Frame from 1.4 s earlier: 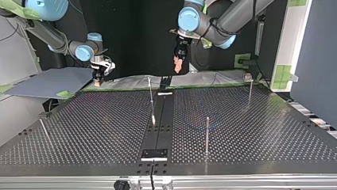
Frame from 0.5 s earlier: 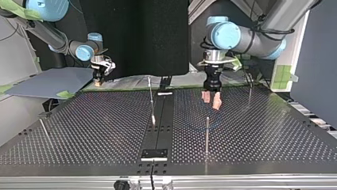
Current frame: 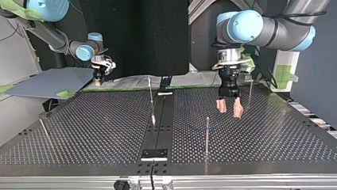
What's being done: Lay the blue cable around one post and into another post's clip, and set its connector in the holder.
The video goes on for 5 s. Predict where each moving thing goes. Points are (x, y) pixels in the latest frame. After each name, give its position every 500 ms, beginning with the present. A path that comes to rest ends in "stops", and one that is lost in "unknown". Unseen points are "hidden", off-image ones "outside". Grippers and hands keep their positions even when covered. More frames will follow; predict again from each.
robot's left gripper: (229, 106) (224, 102) (219, 107) (222, 111) (221, 118) (226, 128) (224, 131) stops
robot's right gripper: (100, 82) (100, 82) (100, 82) (100, 82) (100, 82) (100, 82) (100, 82) (100, 82) (97, 84) (91, 85) (80, 92)

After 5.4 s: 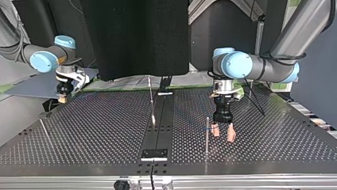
blue cable with connector: (179, 118) (176, 115) stops
robot's right gripper: (65, 97) (50, 102) (46, 105) (42, 108) (41, 111) (38, 109) (42, 109) (42, 109) (39, 109) (42, 109) (46, 110)

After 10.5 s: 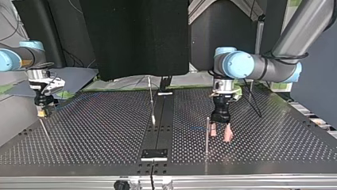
robot's left gripper: (220, 130) (220, 126) (220, 111) (220, 98) (198, 76) (192, 55) (182, 36) (169, 29) (187, 36) (194, 37) (194, 38)

